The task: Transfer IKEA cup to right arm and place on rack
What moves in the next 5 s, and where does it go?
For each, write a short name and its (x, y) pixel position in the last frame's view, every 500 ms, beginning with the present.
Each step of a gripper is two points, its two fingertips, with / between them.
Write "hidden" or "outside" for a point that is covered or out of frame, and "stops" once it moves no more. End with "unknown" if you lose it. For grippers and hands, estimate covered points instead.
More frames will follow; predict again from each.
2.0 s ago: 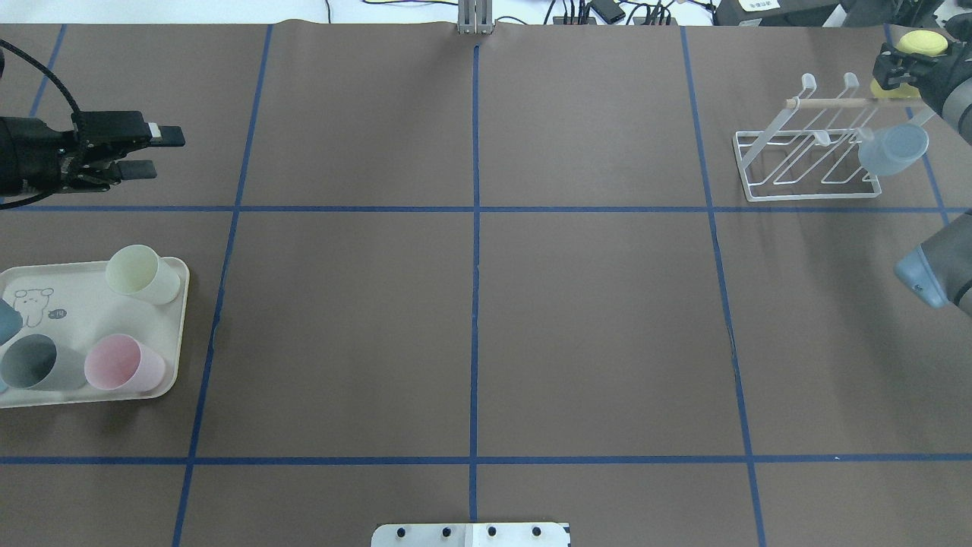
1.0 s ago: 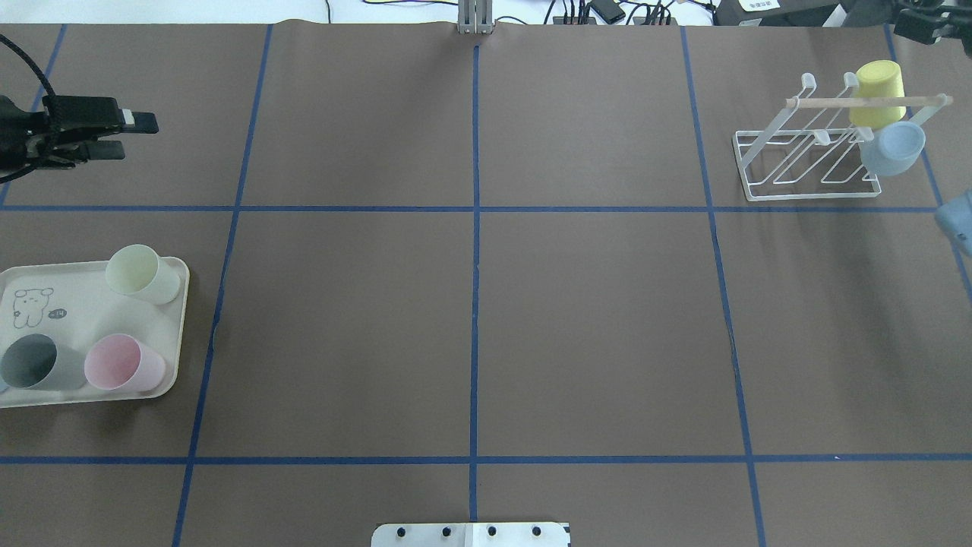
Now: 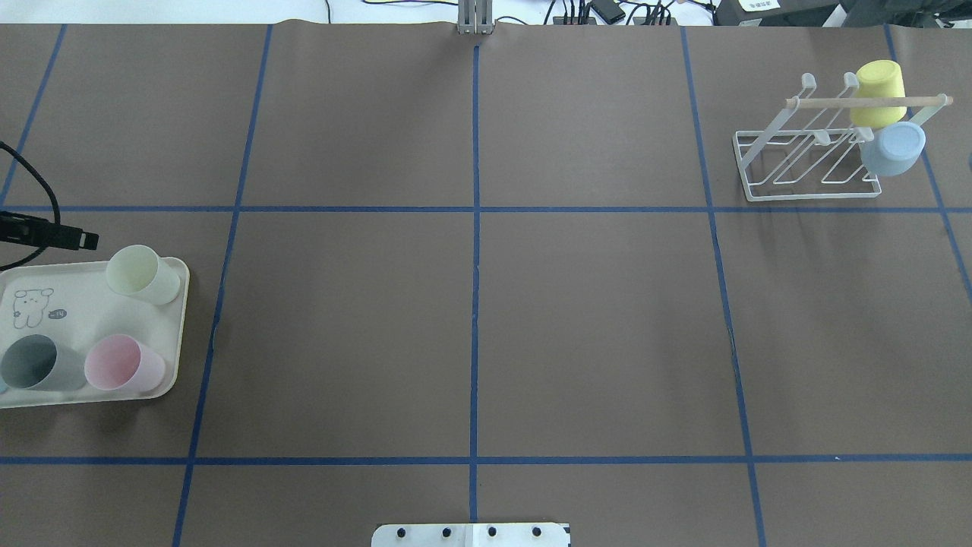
white cup: (143, 275) (143, 275) (143, 275) (138, 252) (123, 189) (128, 114) (230, 67) (288, 29) (325, 28) (361, 28) (397, 27)
robot's left gripper: (44, 232)/(95, 243) (81, 268)/(130, 281) (98, 270)/(138, 281) (119, 273)/(122, 274) (92, 225)/(94, 225) (98, 115)/(99, 115) (203, 80)/(204, 79) (269, 57)/(269, 55) (298, 35)/(298, 33) (329, 56)/(328, 54) (405, 66)/(404, 64)
robot's right gripper: outside/(883, 3) outside/(849, 22) outside/(844, 20) outside/(843, 19) outside/(837, 14) outside/(776, 23) (648, 3)/(684, 50) (561, 23)/(587, 81) (515, 6)/(537, 75) outside/(507, 65) outside/(494, 72)

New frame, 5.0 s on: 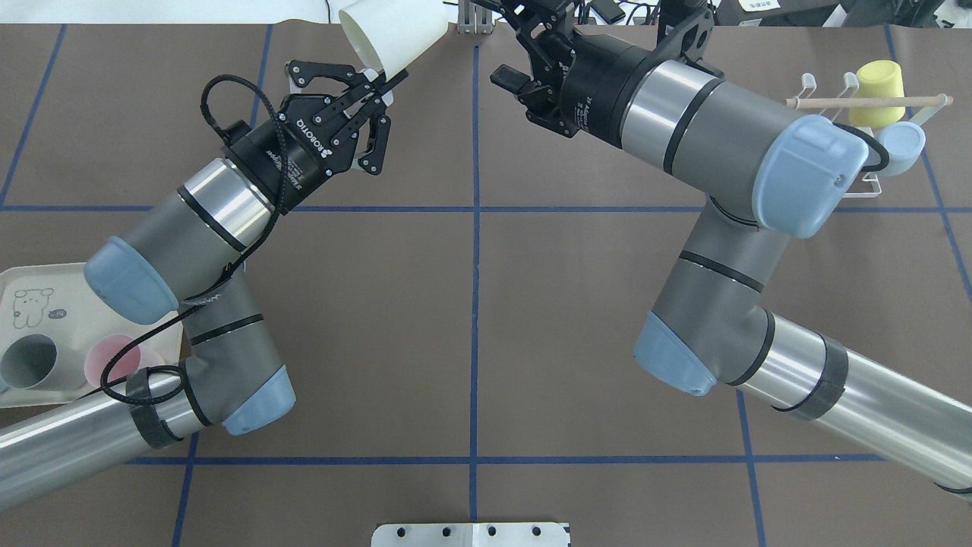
white cup: (395, 27) (417, 31) (435, 45) (454, 59) (464, 66) (468, 70) (471, 73) (470, 75) (477, 64) (507, 29) (592, 9)
robot's left gripper: (400, 66)/(399, 65) (425, 71)/(423, 69) (442, 86)/(441, 84) (460, 97)/(459, 95) (472, 103)/(471, 101) (475, 108)/(474, 106) (479, 113)/(478, 111) (479, 112)/(478, 110) (483, 119)/(471, 99) (479, 150)/(432, 73) (448, 163)/(408, 86)
robot's right gripper: outside/(495, 70) (471, 8)/(491, 80) (470, 10)/(491, 82) (470, 10)/(491, 82) (470, 12)/(491, 83) (470, 12)/(491, 84) (469, 11)/(490, 82) (464, 21)/(481, 75) (466, 17)/(483, 69) outside/(513, 25) outside

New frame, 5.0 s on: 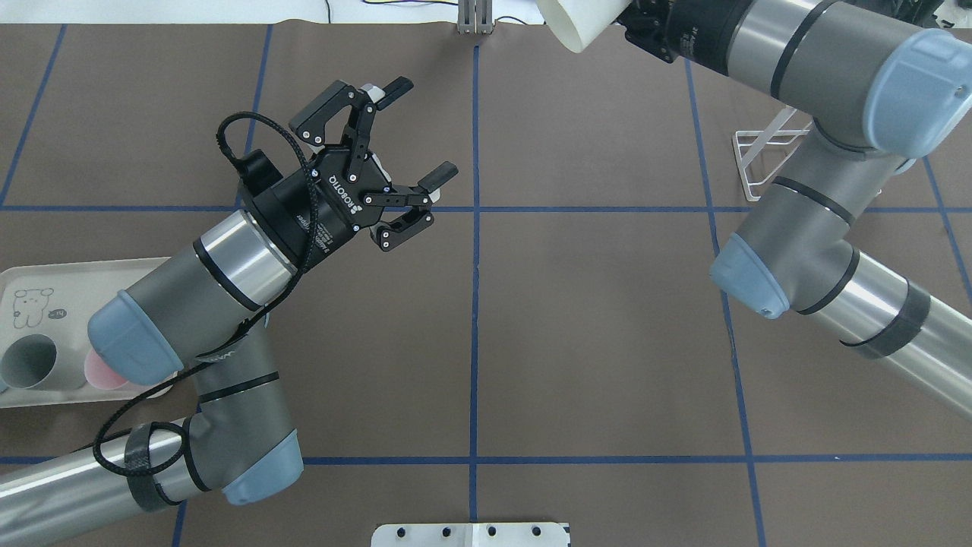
white cup: (580, 6) (728, 44) (807, 70) (885, 95) (894, 102) (883, 105) (877, 107) (875, 109) (870, 115) (864, 122) (862, 126)
robot's left gripper: (450, 162)/(409, 84) (403, 180)/(379, 111) (316, 194)/(320, 134) (195, 188)/(219, 140) (131, 189)/(161, 150) stops
robot's right gripper: outside outside/(746, 24) (829, 38)/(868, 48) (872, 68)/(922, 67) (873, 84)/(923, 81) (861, 84)/(910, 80) (848, 82)/(896, 79) (848, 85)/(895, 82) (848, 90)/(895, 87) (838, 100)/(885, 97) (837, 105)/(883, 101)

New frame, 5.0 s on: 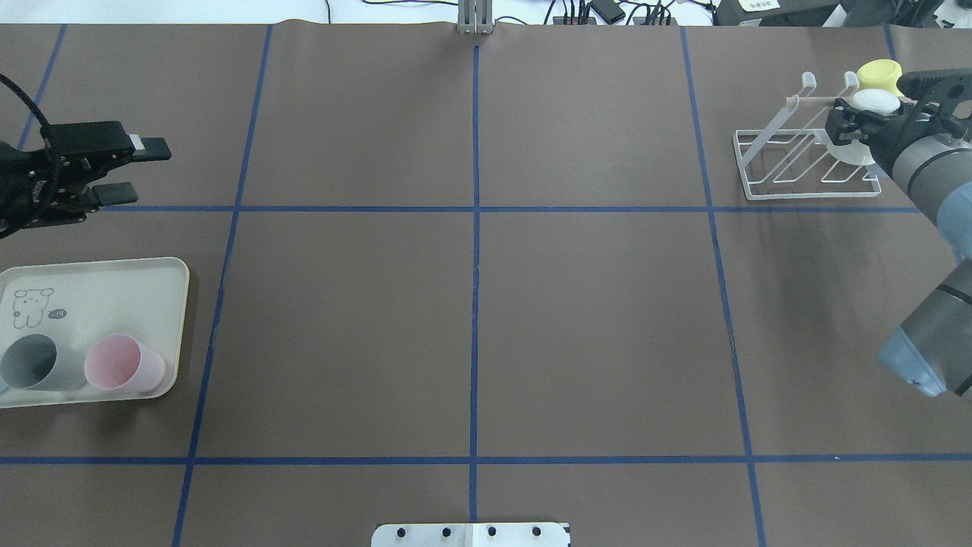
white cup: (861, 126) (863, 132) (838, 147) stops
robot's left gripper: (135, 190)/(165, 151) (138, 189)/(167, 150) (139, 188)/(169, 149) (111, 190)/(145, 157) outside/(14, 200) outside outside outside outside outside outside
robot's right gripper: (837, 104)/(883, 101) (843, 106)/(889, 102) (843, 105)/(907, 100) (843, 92)/(910, 86) (835, 86)/(896, 82) (788, 92)/(832, 107) (742, 83)/(775, 117) (726, 81)/(759, 116) (724, 84)/(757, 118) (713, 95)/(747, 129) (712, 98)/(746, 132)

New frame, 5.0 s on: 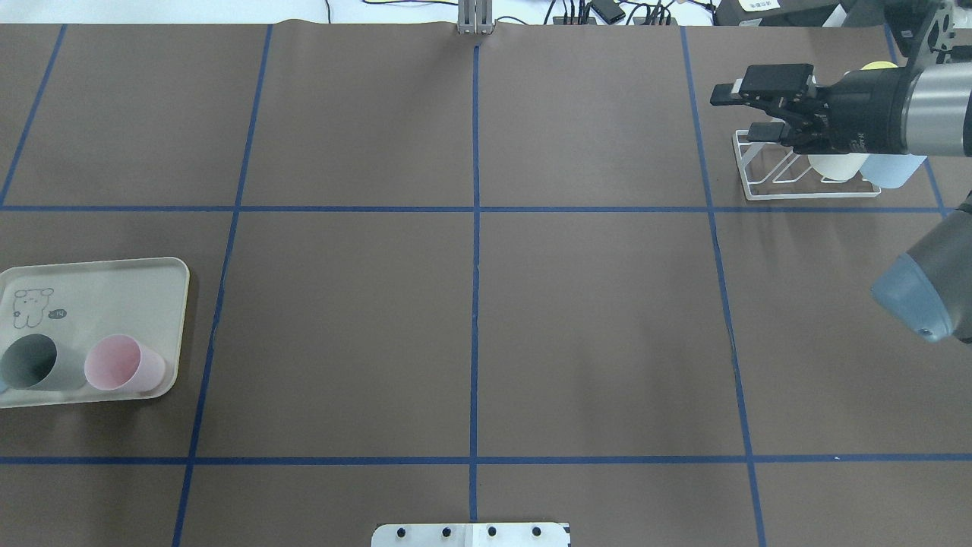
light blue cup: hidden hidden hidden hidden hidden hidden hidden (2, 62) (42, 43) (131, 44) (227, 52)
robot's left gripper: outside outside outside outside outside outside outside outside (8, 68)/(8, 66) (150, 74)/(149, 72) (251, 82)/(249, 80)
robot's right gripper: (712, 98)/(745, 131) (714, 99)/(747, 133) (714, 99)/(747, 133) (711, 97)/(744, 130) (710, 95)/(743, 129) (680, 89)/(713, 125) (594, 76)/(626, 123) (529, 59)/(557, 118) (509, 45)/(534, 109) (480, 34)/(503, 104) (454, 15)/(473, 90)

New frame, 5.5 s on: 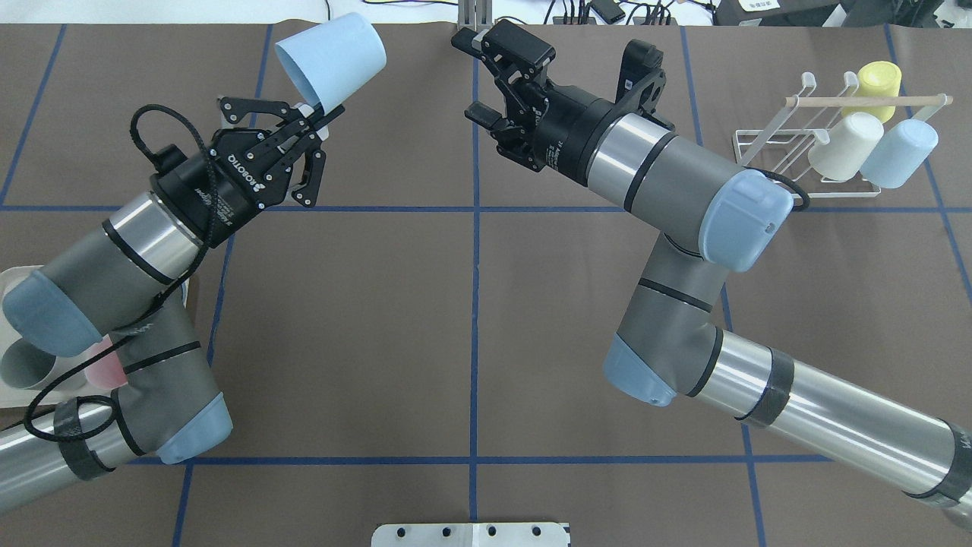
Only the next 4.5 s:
light blue cup: (331, 61) (367, 76) (403, 91) (436, 105) (442, 111) (447, 117) (452, 110) (472, 89) (539, 37) (610, 9)
robot's left gripper: (337, 102)/(336, 100) (389, 113)/(388, 111) (421, 131)/(420, 129) (442, 142)/(442, 140) (450, 152)/(449, 150) (453, 151)/(452, 150) (460, 161)/(450, 141) (457, 183)/(419, 113) (418, 195)/(389, 129) (311, 218)/(302, 162)
robot's right gripper: (458, 40)/(469, 106) (451, 50)/(467, 111) (445, 59)/(463, 118) (441, 61)/(460, 121) (441, 61)/(458, 121) (440, 61)/(457, 120) (442, 66)/(455, 108) (461, 36)/(473, 81) outside/(543, 30) outside

